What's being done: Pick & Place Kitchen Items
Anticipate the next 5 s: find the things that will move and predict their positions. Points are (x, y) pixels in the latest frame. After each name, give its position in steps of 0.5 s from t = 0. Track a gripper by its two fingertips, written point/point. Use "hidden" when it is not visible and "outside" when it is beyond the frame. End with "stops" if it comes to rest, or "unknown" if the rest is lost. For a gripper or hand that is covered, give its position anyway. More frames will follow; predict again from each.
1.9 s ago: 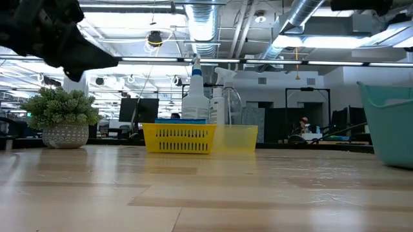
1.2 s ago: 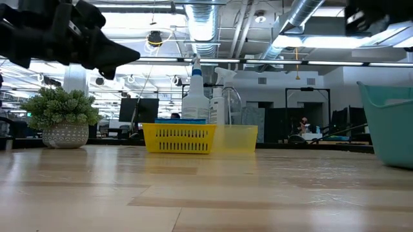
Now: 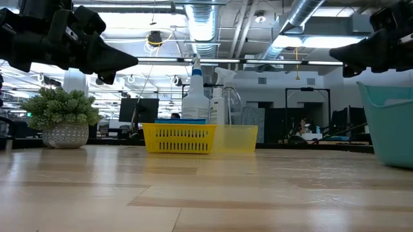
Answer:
robot's left gripper: (138, 62)/(138, 62) (143, 58)/(143, 58) (131, 64)/(131, 64) (112, 64)/(112, 64) (106, 58)/(106, 58) (107, 64)/(107, 64) (108, 53)/(108, 53) stops

